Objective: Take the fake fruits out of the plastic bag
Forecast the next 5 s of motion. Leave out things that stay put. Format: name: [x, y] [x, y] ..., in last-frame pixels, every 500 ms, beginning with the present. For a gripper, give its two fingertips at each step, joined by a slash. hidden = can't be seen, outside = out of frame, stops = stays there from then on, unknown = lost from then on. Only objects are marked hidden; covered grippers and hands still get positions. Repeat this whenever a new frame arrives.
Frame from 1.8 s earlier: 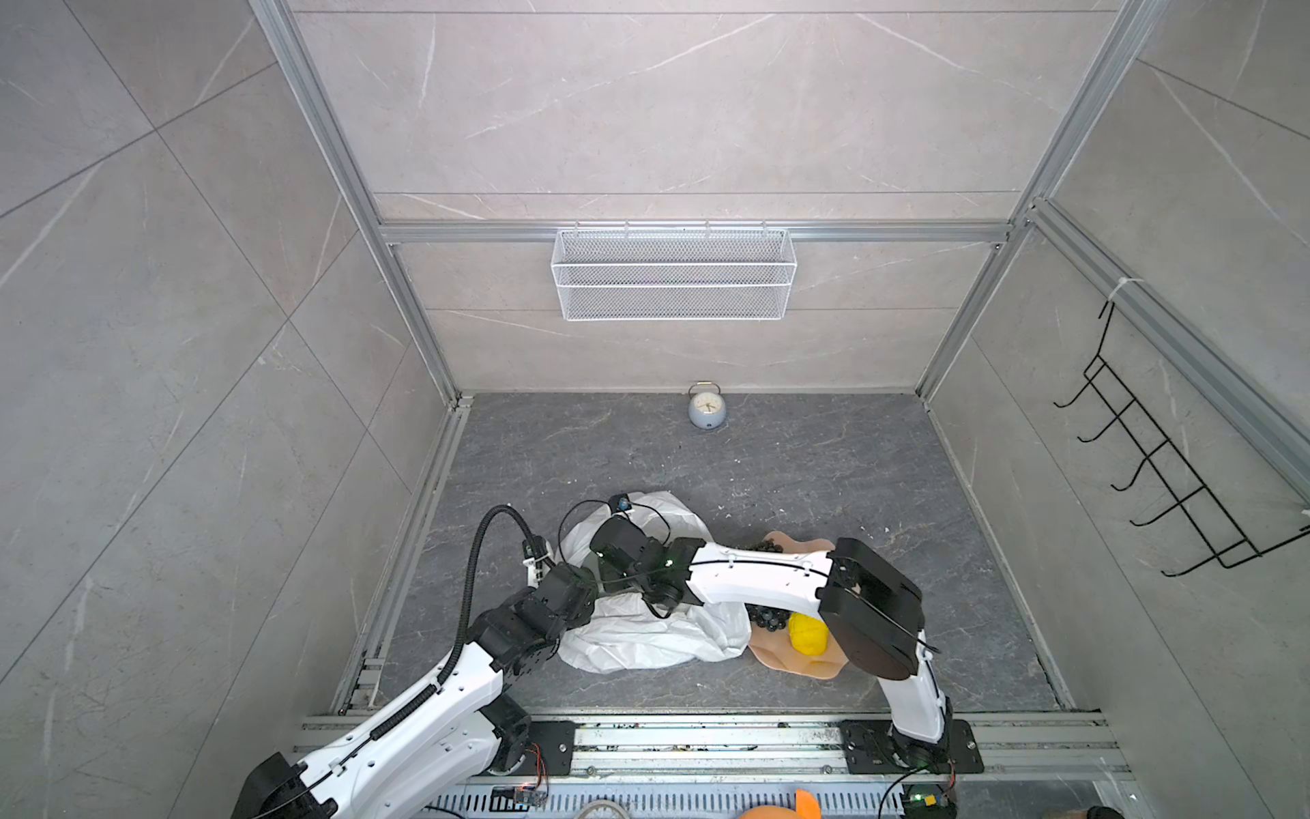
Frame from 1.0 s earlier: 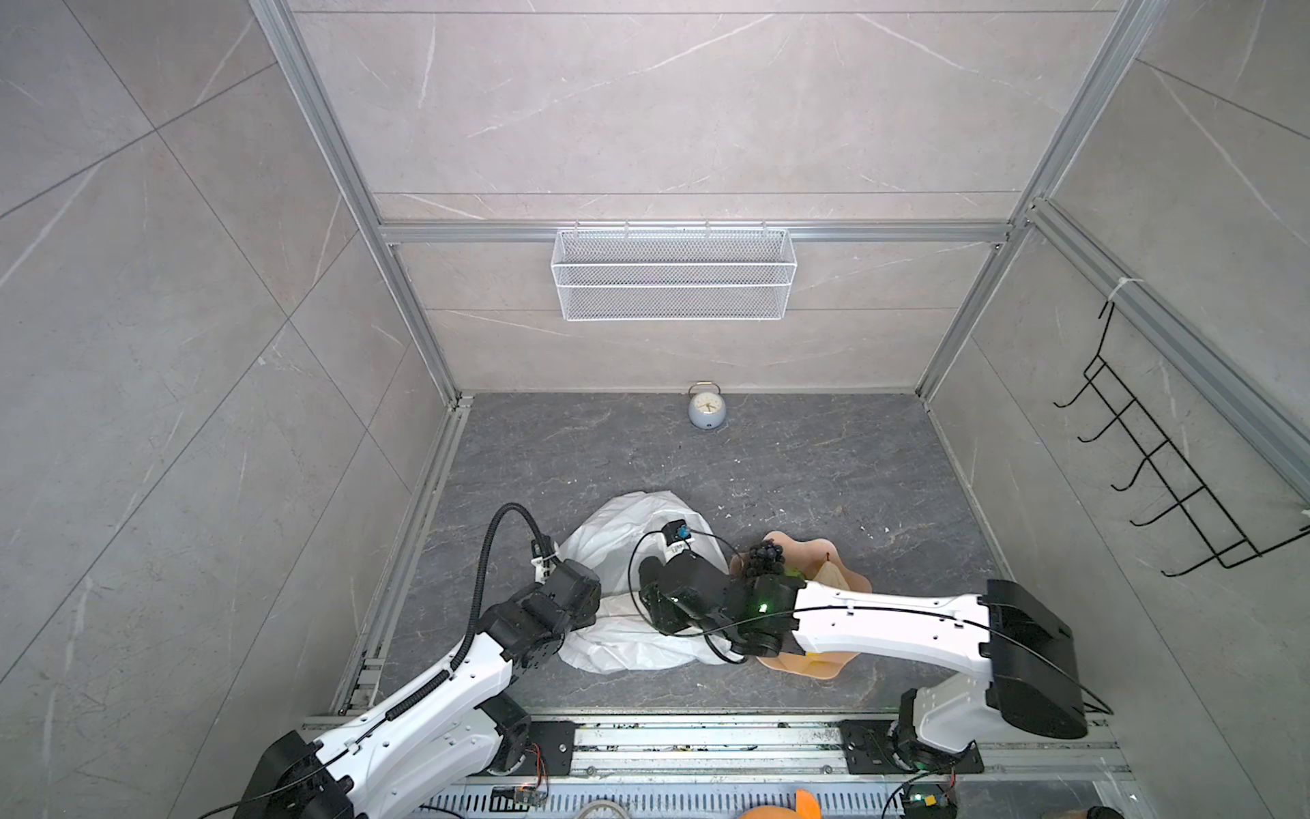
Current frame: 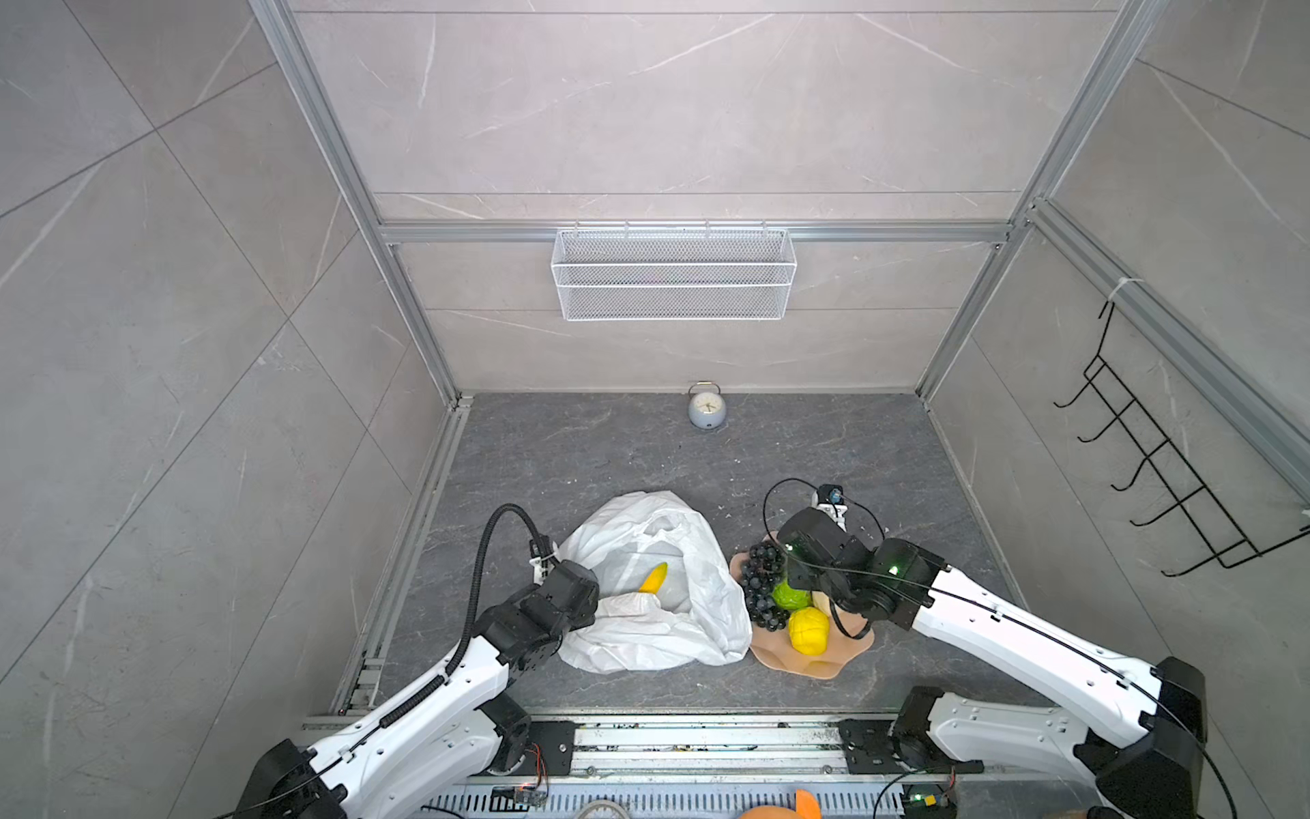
white plastic bag: [651, 586] [651, 586] [651, 586] [651, 586] [651, 586] [651, 587] [638, 596] [626, 599] [616, 599] stops
robot's left gripper: [573, 594]/[573, 594] [572, 593]/[572, 593] [572, 593]/[572, 593] [571, 594]/[571, 594] [571, 595]/[571, 595] [577, 595]/[577, 595] [562, 611]/[562, 610] [555, 621]/[555, 620] stops
robot's right gripper: [793, 552]/[822, 554] [791, 556]/[818, 559] [784, 559]/[811, 561] [784, 564]/[816, 568] [786, 560]/[824, 564] [708, 570]/[741, 562] [597, 613]/[626, 598] [568, 594]/[597, 583] [552, 606]/[583, 593] [524, 600]/[556, 582] [550, 596]/[580, 579]

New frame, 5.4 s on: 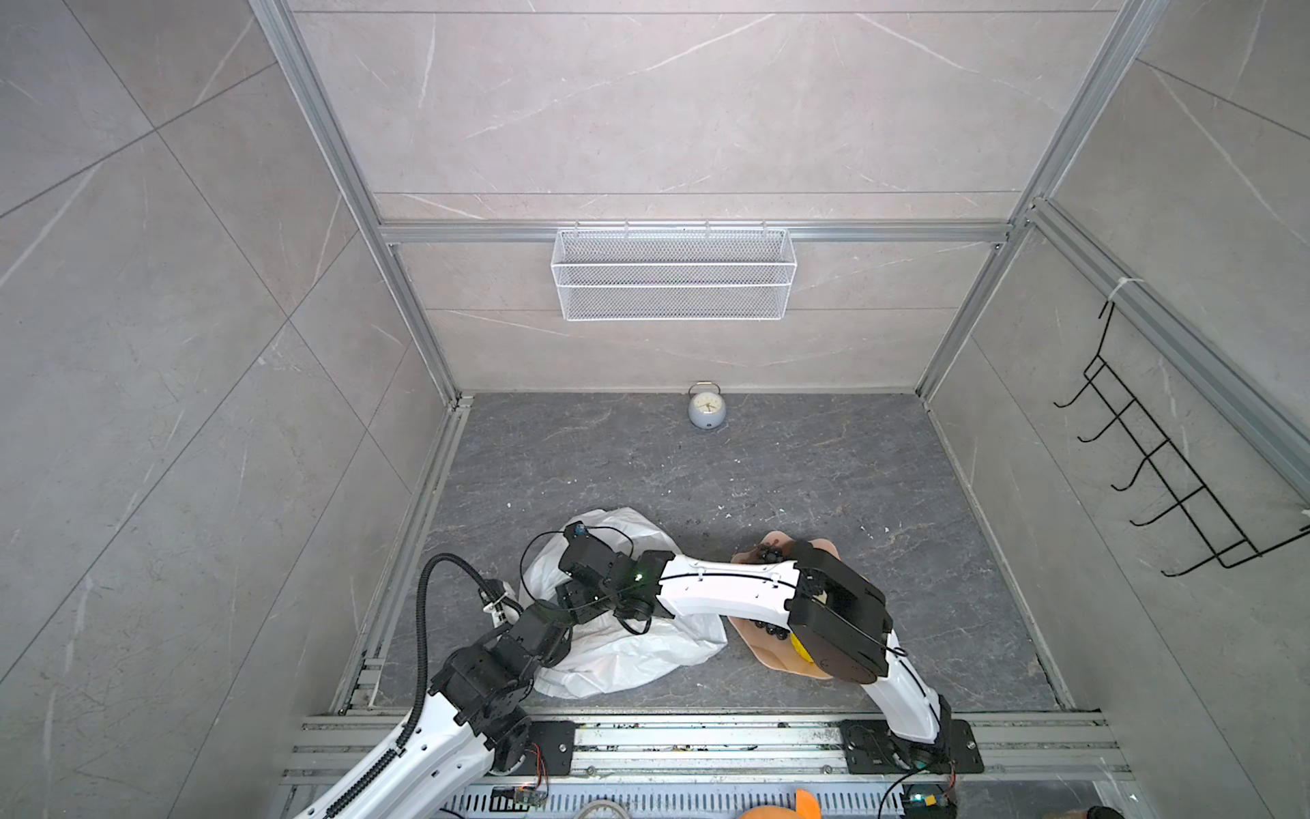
white plastic bag: [620, 606] [620, 608] [620, 608] [622, 607] [624, 605] [626, 604] [626, 604] [628, 602] [633, 600] [639, 598] [650, 598]
dark green lime: hidden hidden hidden [628, 581] hidden hidden hidden hidden hidden [780, 641] [780, 641]
robot's left gripper: [546, 628]/[546, 627] [548, 622]/[549, 622] [548, 622]/[548, 622] [552, 621]/[552, 621] [555, 614]/[555, 614] [556, 611]/[556, 611] [558, 610]/[558, 610] [560, 607]/[561, 607] [560, 606]/[561, 606] [574, 595]/[574, 595] [604, 565]/[604, 565]
robot's right gripper: [559, 602]/[592, 584] [560, 618]/[594, 600] [569, 615]/[597, 600] [588, 595]/[615, 579] [670, 580]/[698, 567] [759, 565]/[789, 560] [769, 621]/[800, 611] [767, 634]/[798, 622] [762, 638]/[800, 622] [763, 614]/[803, 599] [666, 597]/[696, 588]

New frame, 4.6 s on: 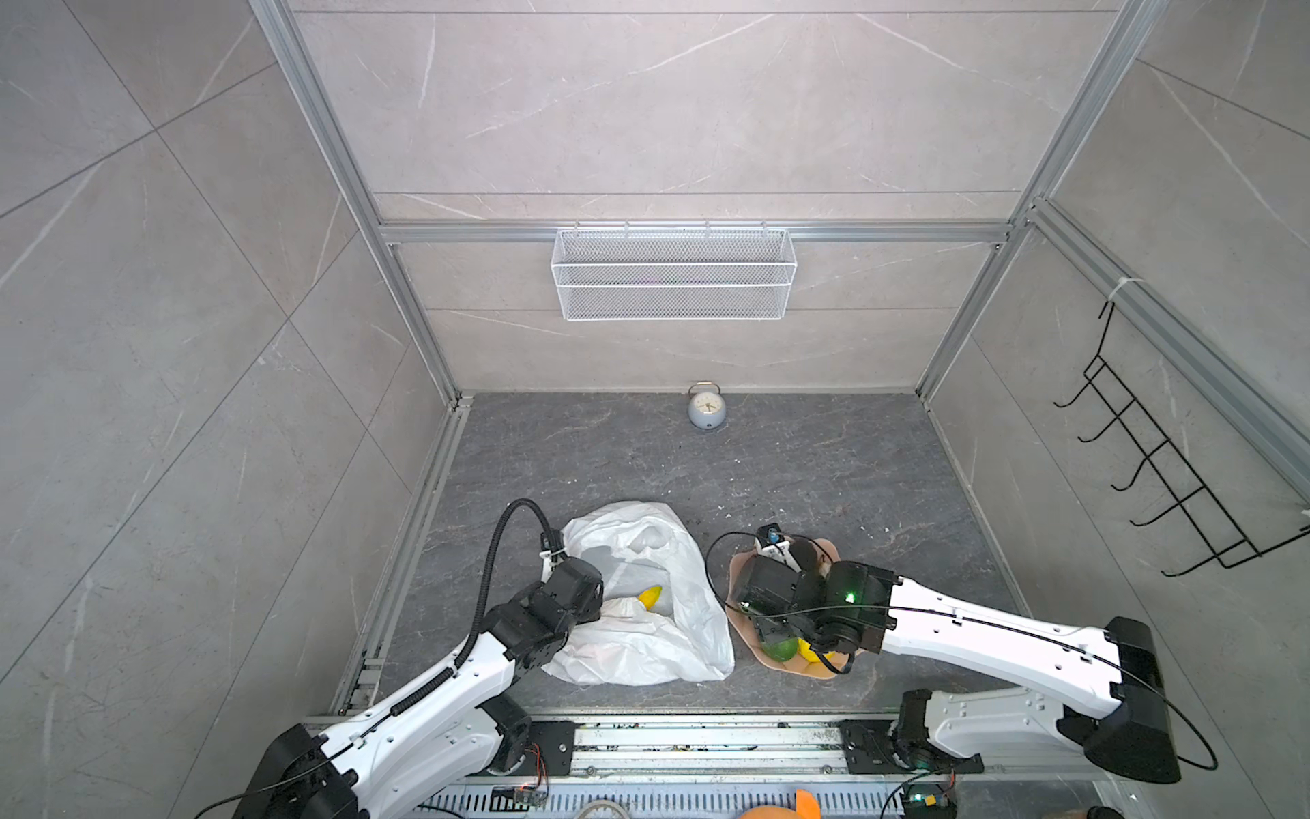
robot's left gripper: [579, 585]/[580, 585] [604, 565]/[604, 565] [587, 597]/[587, 597] [578, 615]/[578, 615] [583, 613]/[583, 613] [585, 610]/[586, 610] [587, 603]/[587, 603] [588, 604]/[589, 604] [585, 604]/[595, 600] [573, 631]/[605, 608] [566, 655]/[603, 623]
robot's right gripper: [756, 606]/[795, 593] [653, 605]/[682, 595] [614, 636]/[642, 622] [640, 664]/[664, 643] [641, 610]/[667, 595] [628, 600]/[659, 583] [656, 594]/[684, 580] [652, 618]/[678, 601] [642, 661]/[665, 638] stops

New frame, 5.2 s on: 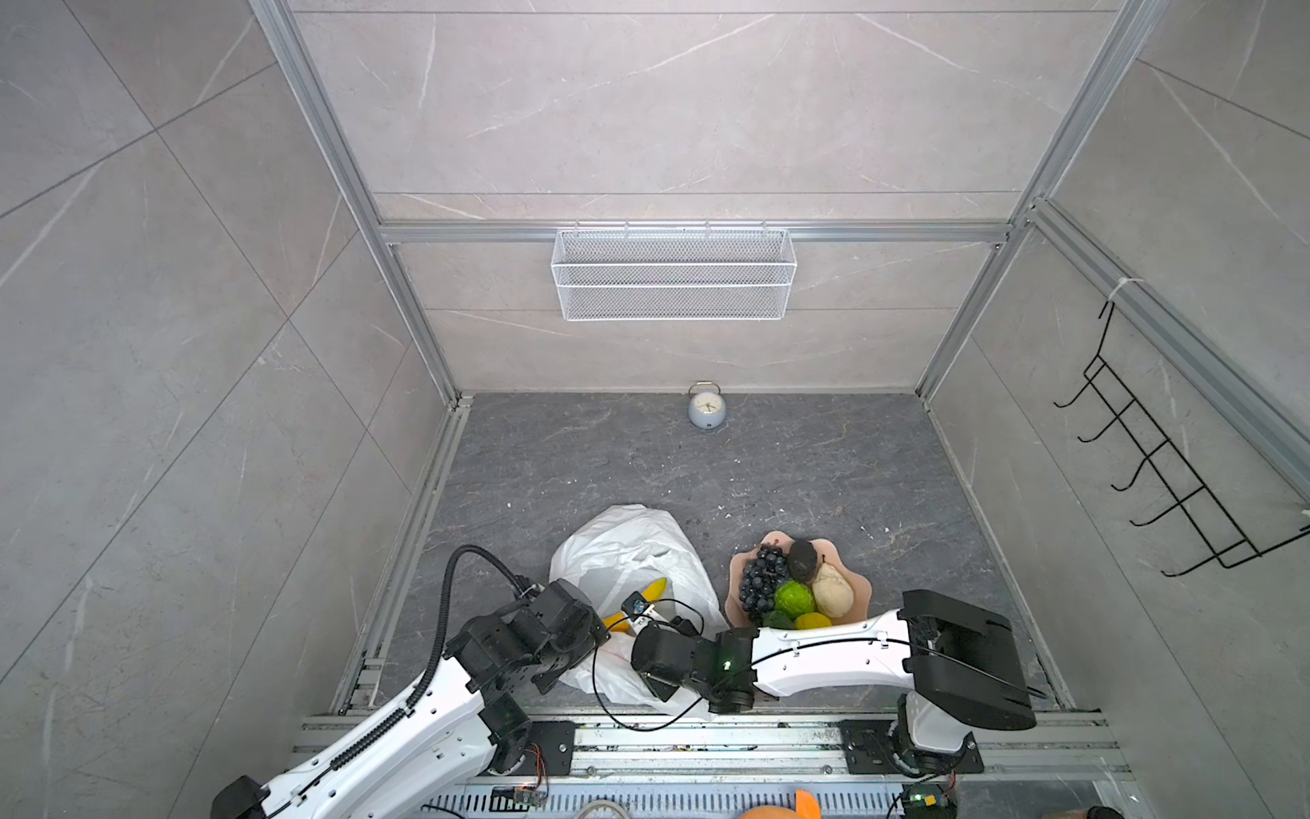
small orange fruit: hidden [621, 635] [631, 633] [631, 627] hidden hidden hidden hidden [712, 592] hidden hidden
robot's left gripper: [572, 659]/[608, 626] [592, 640]/[607, 626] [603, 629]/[603, 629] [600, 620]/[600, 620] [602, 617]/[602, 617] [603, 616]/[603, 616] [602, 617]/[602, 617] [594, 621]/[594, 621] [586, 624]/[587, 624] [573, 629]/[573, 629] [572, 632]/[572, 631]
robot's right gripper: [635, 660]/[658, 634] [627, 666]/[651, 637] [636, 653]/[665, 622] [635, 628]/[663, 607] [612, 640]/[639, 619] [622, 629]/[650, 613] [632, 623]/[657, 608] [641, 615]/[666, 598] [701, 602]/[727, 585] [752, 590]/[782, 579] [774, 586]/[805, 580]

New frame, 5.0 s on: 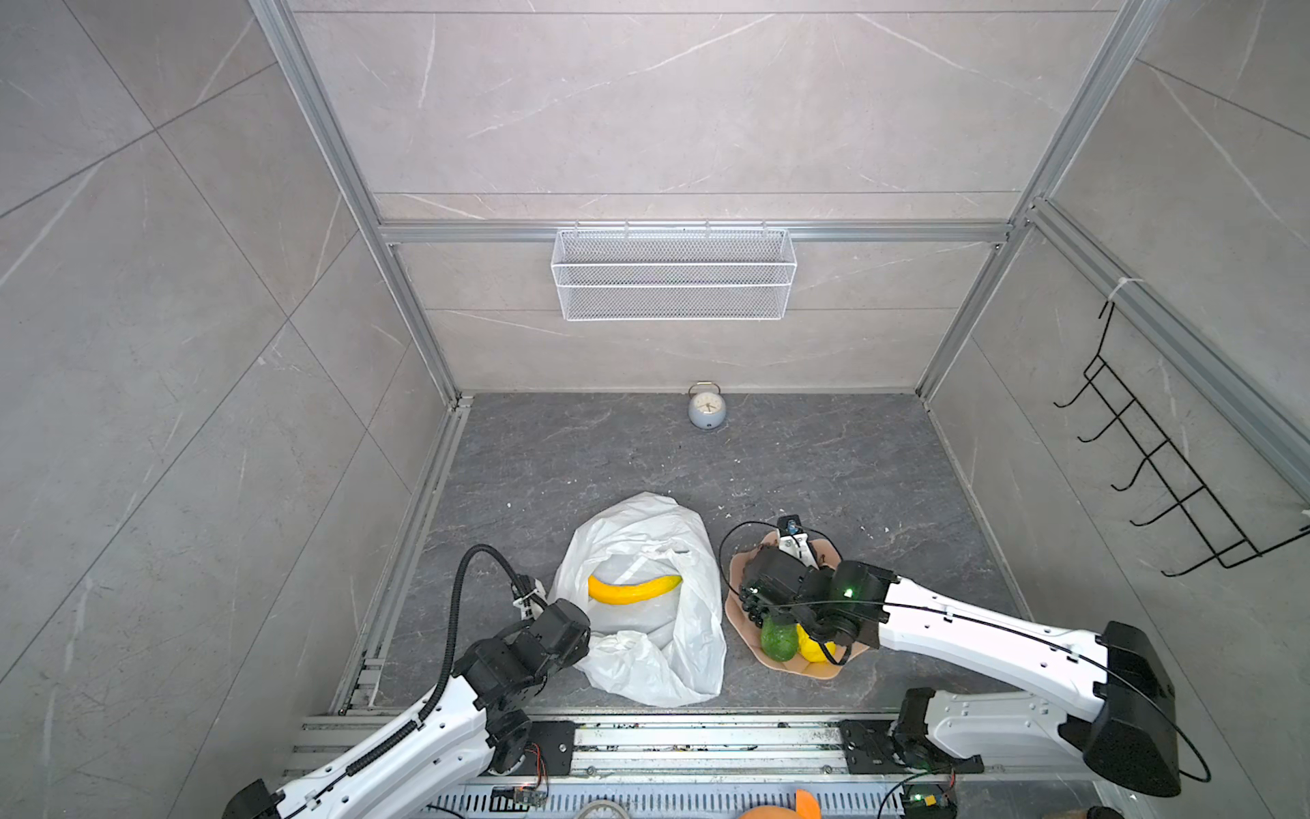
white plastic bag: [643, 602] [643, 602] [643, 602] [641, 602] [639, 600] [637, 599] [635, 598] [635, 602] [628, 589] [620, 573] [615, 563]
yellow banana: [632, 592] [633, 591] [635, 590] [628, 590] [621, 590] [623, 595] [626, 602] [628, 606] [648, 596] [678, 586] [721, 584]
robot's left gripper: [572, 632]/[572, 631] [572, 630]/[572, 630] [576, 627]/[576, 627] [574, 618]/[574, 618] [569, 623]/[569, 623] [566, 626]/[566, 626] [562, 629]/[562, 629] [561, 631]/[561, 631] [559, 628]/[560, 628] [552, 616]/[552, 616] [551, 590]/[551, 590]
robot's right gripper: [775, 586]/[806, 580] [764, 590]/[802, 582] [742, 581]/[778, 569] [622, 605]/[647, 582] [589, 597]/[609, 572] [590, 604]/[608, 581] [608, 612]/[623, 592] [608, 606]/[617, 593] [605, 620]/[614, 605] [631, 621]/[641, 606] [718, 570]/[733, 559]

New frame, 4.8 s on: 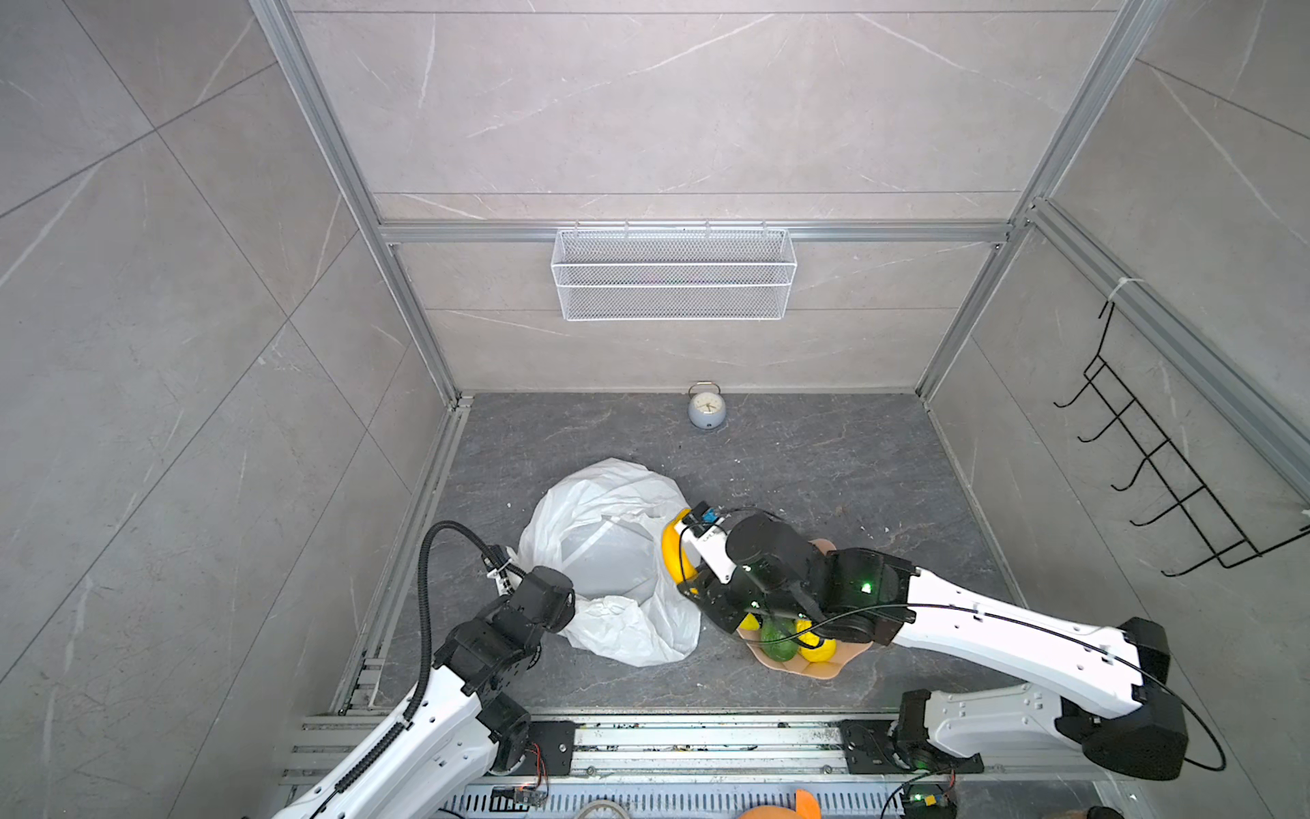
white plastic bag: [614, 563] [616, 564] [618, 565] [618, 563] [618, 563] [618, 563] [626, 526] [635, 475] [643, 465] stops
yellow banana: [698, 579] [768, 594] [837, 608] [817, 618] stops
robot's left gripper: [549, 591]/[549, 591] [550, 593]/[551, 593] [553, 599]/[553, 598] [552, 596]/[552, 596] [552, 597]/[552, 597] [552, 596]/[552, 596] [565, 533]/[566, 533] [562, 473]/[562, 473] [567, 462]/[583, 455] [542, 454]/[575, 439] [476, 498]/[528, 472]
robot's right gripper: [680, 588]/[692, 574] [782, 561]/[800, 557] [813, 590]/[832, 593] [800, 593]/[823, 599] [798, 592]/[830, 601] [816, 584]/[851, 594] [829, 543]/[871, 549] [834, 540]/[877, 545] [830, 539]/[872, 543] [832, 536]/[875, 541] [797, 510]/[846, 512]

